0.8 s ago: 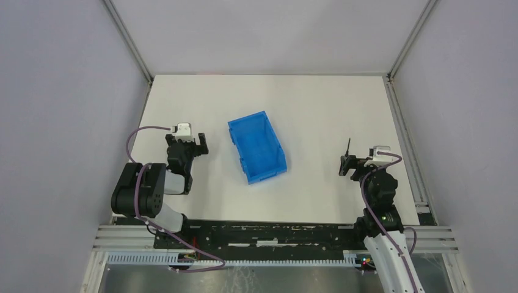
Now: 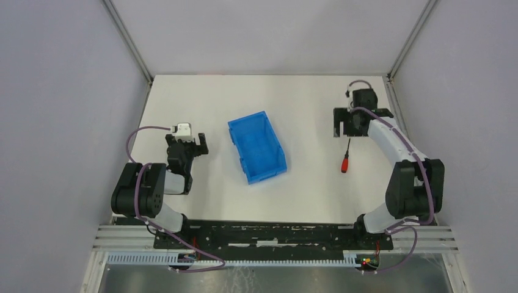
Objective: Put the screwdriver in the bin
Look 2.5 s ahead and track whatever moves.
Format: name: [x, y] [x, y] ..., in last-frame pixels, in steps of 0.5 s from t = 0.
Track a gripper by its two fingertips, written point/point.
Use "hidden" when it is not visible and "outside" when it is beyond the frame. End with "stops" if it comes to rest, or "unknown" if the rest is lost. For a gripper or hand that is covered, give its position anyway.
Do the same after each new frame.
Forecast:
red-handled screwdriver: [346, 157] [347, 140] [334, 114] [256, 122] [260, 155] [260, 155]
right gripper: [337, 136]/[353, 136] [341, 146]/[354, 146] [332, 121]/[338, 121] [258, 133]/[265, 130] [261, 162]/[268, 158] [256, 157]/[269, 152]

